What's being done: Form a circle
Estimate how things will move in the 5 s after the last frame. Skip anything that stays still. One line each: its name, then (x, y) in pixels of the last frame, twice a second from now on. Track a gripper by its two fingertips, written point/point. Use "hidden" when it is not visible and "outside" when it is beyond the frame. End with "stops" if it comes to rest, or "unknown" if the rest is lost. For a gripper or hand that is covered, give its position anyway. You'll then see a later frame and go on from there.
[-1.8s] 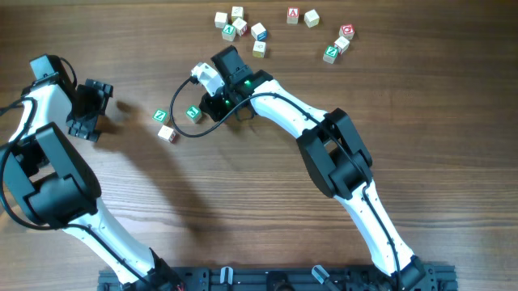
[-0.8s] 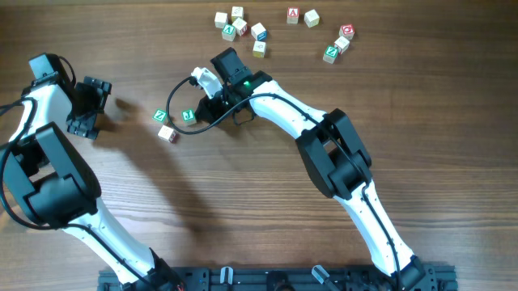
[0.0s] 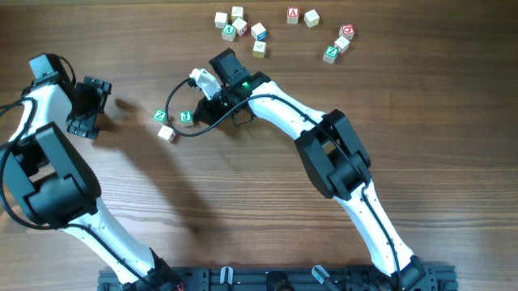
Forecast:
robot's left gripper: (96, 130)/(108, 97) (96, 130)/(108, 97) (96, 130)/(108, 97) (96, 130)/(108, 97) (96, 130)/(108, 97) (96, 130)/(108, 97) (96, 130)/(108, 97) (96, 130)/(108, 97) (96, 130)/(108, 97) (96, 130)/(108, 97) (130, 64)/(152, 45)
robot's right gripper: (196, 117)/(196, 116) (192, 115)/(192, 115) (190, 116)/(190, 116) (194, 114)/(194, 114) (191, 118)/(191, 118) (191, 117)/(192, 117) (189, 118)/(189, 118) (187, 111)/(187, 111) (186, 114)/(186, 114) (204, 96)/(204, 96) (242, 73)/(243, 73)

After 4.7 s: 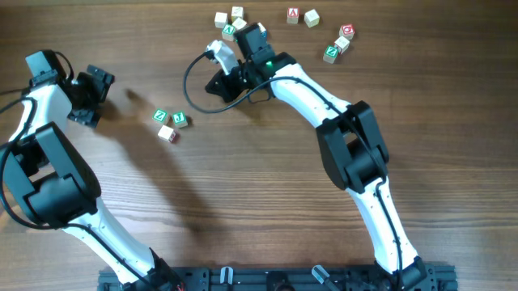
robot's left gripper: (99, 113)/(114, 81) (167, 65)/(180, 57) (166, 97)/(166, 97) (166, 102)/(166, 102) (166, 106)/(166, 106) (167, 110)/(167, 110) (167, 112)/(167, 112) (165, 102)/(165, 102) (178, 119)/(178, 119) (177, 134)/(177, 134) (178, 136)/(178, 136)
robot's right gripper: (209, 89)/(209, 89) (251, 78)/(251, 78) (255, 90)/(255, 90) (255, 90)/(255, 90) (255, 90)/(255, 90) (255, 90)/(255, 90) (255, 90)/(255, 90) (255, 90)/(255, 90) (261, 89)/(261, 89) (265, 92)/(265, 92) (266, 91)/(266, 91)

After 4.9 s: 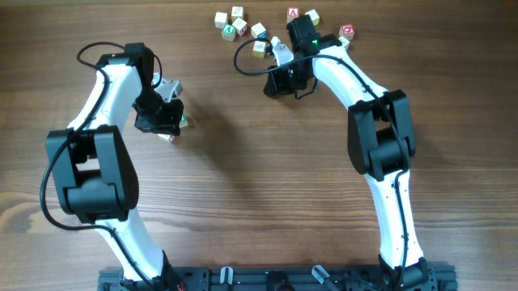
robot's left gripper: (178, 134)/(178, 134) (179, 137)/(179, 137) (177, 135)/(177, 135) (177, 136)/(177, 136) (177, 137)/(177, 137) (177, 135)/(177, 135) (177, 135)/(177, 135) (179, 134)/(180, 134) (171, 95)/(171, 95) (148, 66)/(153, 67) (99, 105)/(130, 108)
robot's right gripper: (266, 91)/(266, 91) (266, 91)/(266, 91) (266, 91)/(266, 91) (266, 91)/(266, 91) (266, 91)/(266, 91) (266, 91)/(266, 91) (266, 91)/(266, 91) (266, 91)/(266, 91) (273, 87)/(274, 87) (319, 39)/(319, 39) (393, 17)/(414, 16)

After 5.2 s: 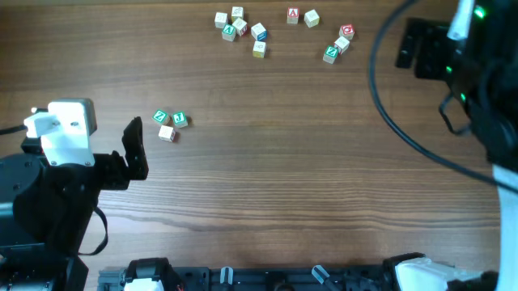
robot's left gripper: (80, 105)/(145, 108) (50, 169)/(117, 157) (59, 195)/(124, 183) (59, 195)/(124, 183) (59, 195)/(124, 183) (59, 195)/(124, 184) (59, 195)/(124, 183) (59, 195)/(124, 183) (59, 195)/(124, 183) (84, 208)/(140, 199) (91, 241)/(146, 232)
robot's right gripper: (407, 26)/(473, 30) (456, 42)/outside (415, 41)/(478, 50) (415, 60)/(474, 70) (398, 76)/(452, 82) (432, 126)/(481, 142) (421, 138)/(467, 149) (407, 144)/(449, 154) stops

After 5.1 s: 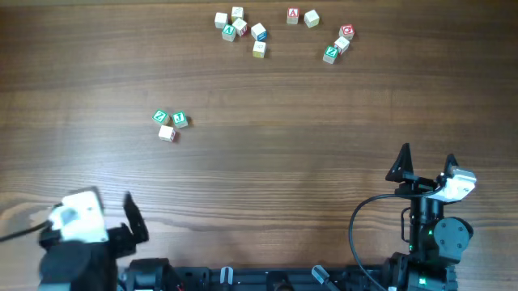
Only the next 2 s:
robot's left gripper: (74, 203)/(132, 191) (119, 152)/(164, 146) (126, 156)/(170, 152) stops

